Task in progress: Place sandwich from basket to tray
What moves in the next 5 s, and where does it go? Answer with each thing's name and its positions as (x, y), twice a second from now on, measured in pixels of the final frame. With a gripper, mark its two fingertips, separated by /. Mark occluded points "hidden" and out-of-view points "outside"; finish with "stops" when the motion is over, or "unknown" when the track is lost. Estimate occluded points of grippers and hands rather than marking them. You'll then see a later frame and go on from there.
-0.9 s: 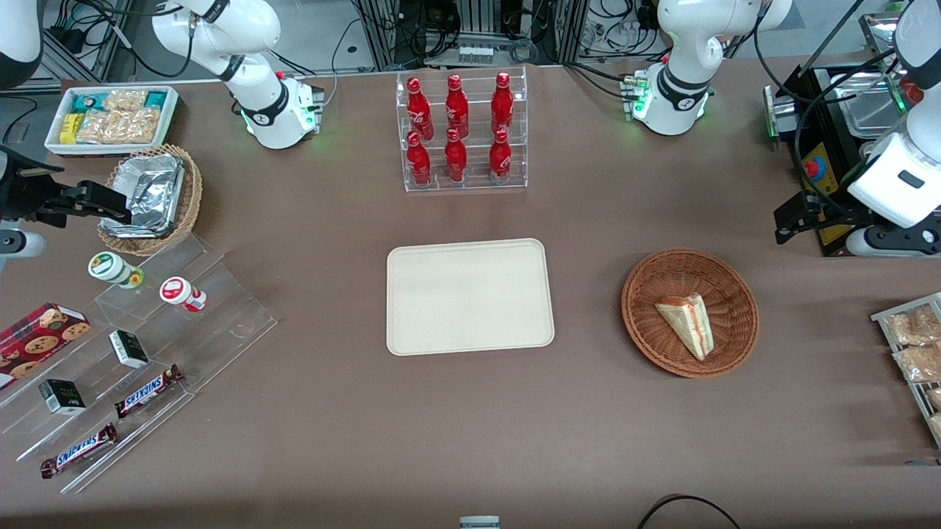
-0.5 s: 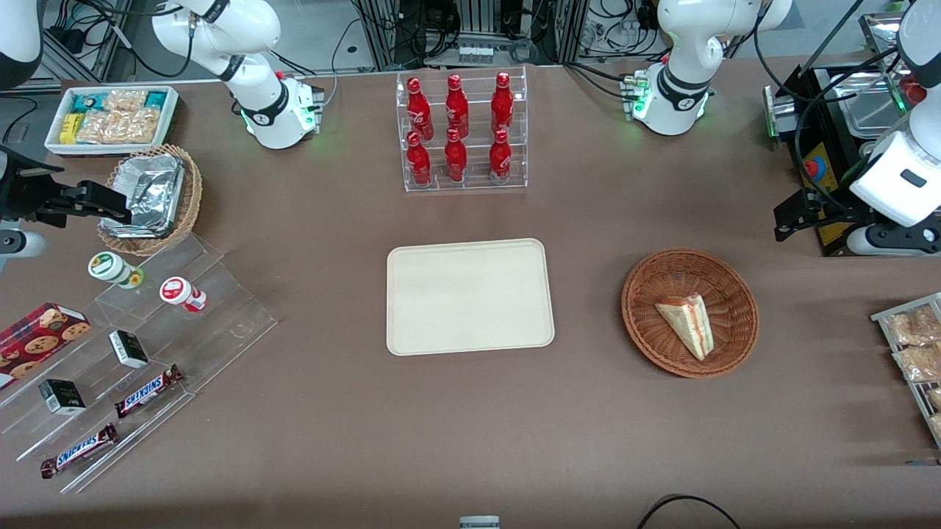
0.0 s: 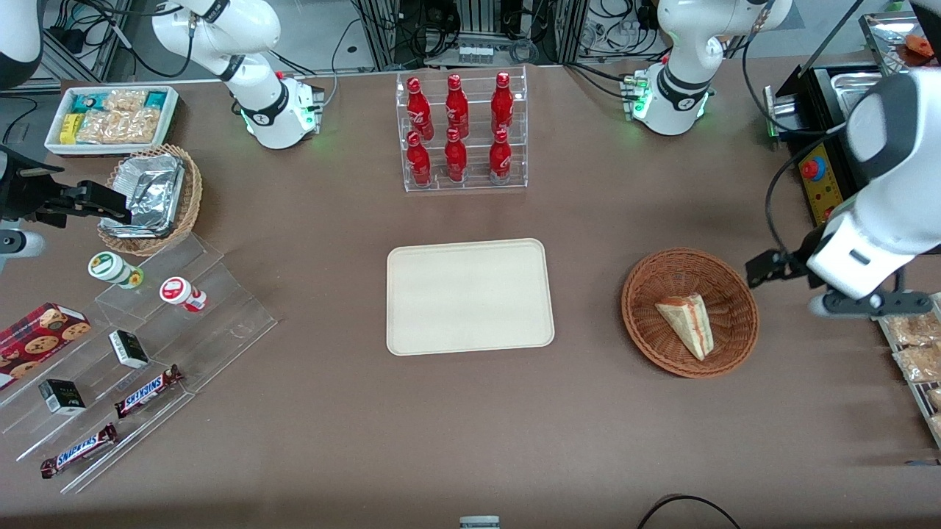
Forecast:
triangular sandwich: (687, 323) (687, 323) (687, 323) (687, 324) (687, 325) (692, 324) (684, 316) (597, 312) (518, 305) (478, 296) (472, 294)
gripper: (751, 284)/(807, 283) (698, 316)/(745, 310) (688, 320)/(731, 312) (676, 318)/(715, 308) (675, 317)/(708, 308) (687, 316)/(699, 313) (690, 303)/(697, 301) (585, 293)/(593, 293) (513, 289)/(520, 288) (473, 278)/(480, 278) (469, 281)/(475, 282)

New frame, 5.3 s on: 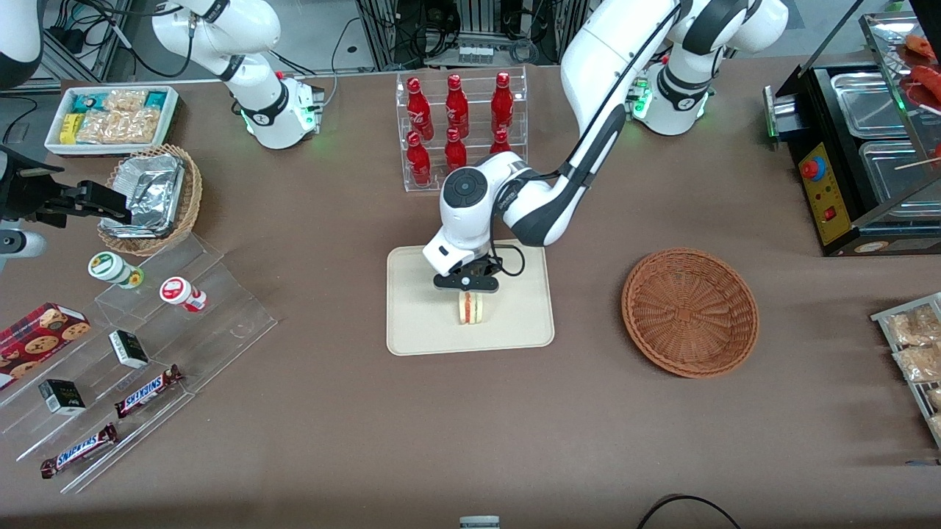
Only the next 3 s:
gripper: (467, 280)/(475, 280) (453, 282)/(489, 284) (493, 290)/(539, 284) (592, 281)/(644, 269) (677, 268)/(734, 261) (754, 240)/(815, 239) (767, 225)/(828, 225)

